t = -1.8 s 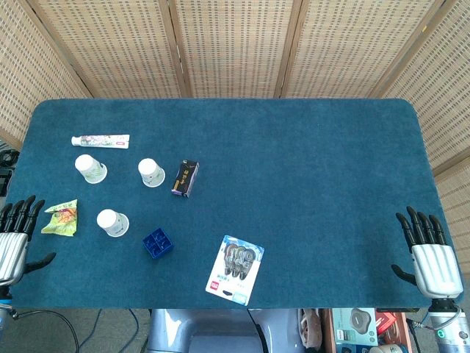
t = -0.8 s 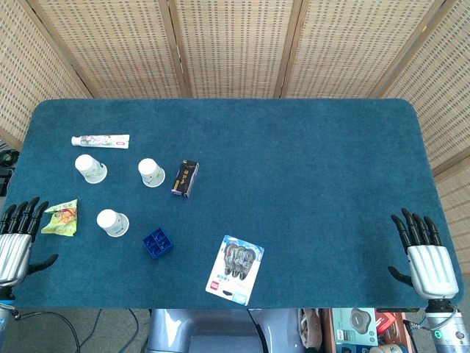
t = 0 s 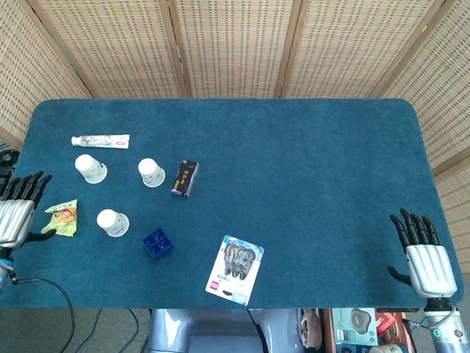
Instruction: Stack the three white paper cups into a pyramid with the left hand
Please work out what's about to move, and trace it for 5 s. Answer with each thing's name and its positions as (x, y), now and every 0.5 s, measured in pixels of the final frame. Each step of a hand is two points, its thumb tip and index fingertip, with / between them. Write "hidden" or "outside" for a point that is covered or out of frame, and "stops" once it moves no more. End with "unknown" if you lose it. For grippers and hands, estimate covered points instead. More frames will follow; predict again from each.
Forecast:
white paper cup: (91, 169) (91, 169) (91, 169) (91, 169) (91, 169) (91, 171) (95, 172) (109, 169) (121, 170) stops
left robot hand: (55, 231)/(51, 176) (58, 196)/(54, 143) (73, 183)/(69, 140) (82, 183)/(80, 146) (88, 183)/(86, 151) (89, 182)/(88, 154) (93, 181)/(93, 156) (106, 177)/(107, 153) (117, 178)/(119, 154) (120, 179)/(122, 147) (121, 176)/(122, 137)
right robot hand: (389, 268)/(391, 215) (387, 268)/(389, 215) (388, 267)/(390, 215) (391, 266)/(395, 214) (393, 264)/(398, 213) stops

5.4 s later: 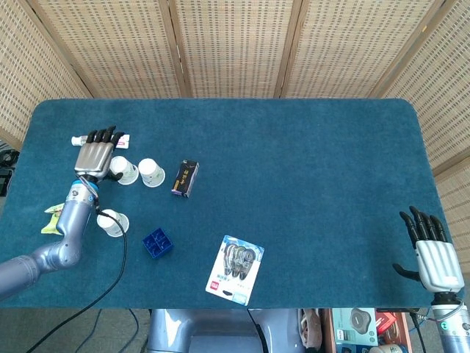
white paper cup: (113, 223) (113, 223) (113, 223) (113, 223) (114, 222) (118, 203) (120, 174) (124, 161) (128, 159) stops
left robot hand: (122, 174)/(123, 133) (114, 207)/(121, 167) (100, 234)/(110, 197) (100, 234)/(109, 202) (104, 231)/(112, 205) (108, 213)/(114, 186) (111, 186)/(115, 158) (116, 170)/(118, 144) (121, 168)/(122, 141) (123, 167)/(124, 132) (115, 172)/(115, 126)

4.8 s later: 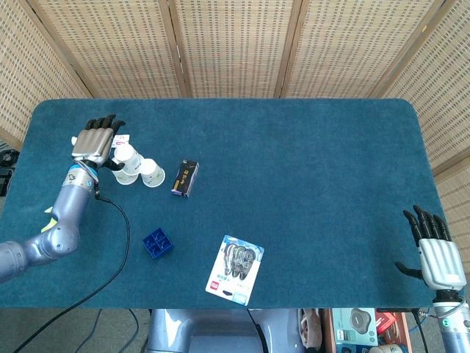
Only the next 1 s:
left robot hand: (123, 165)/(124, 123) (104, 182)/(101, 130) (93, 239)/(87, 195)
right robot hand: (396, 263)/(405, 211) (391, 263)/(399, 212) (388, 263)/(394, 212)

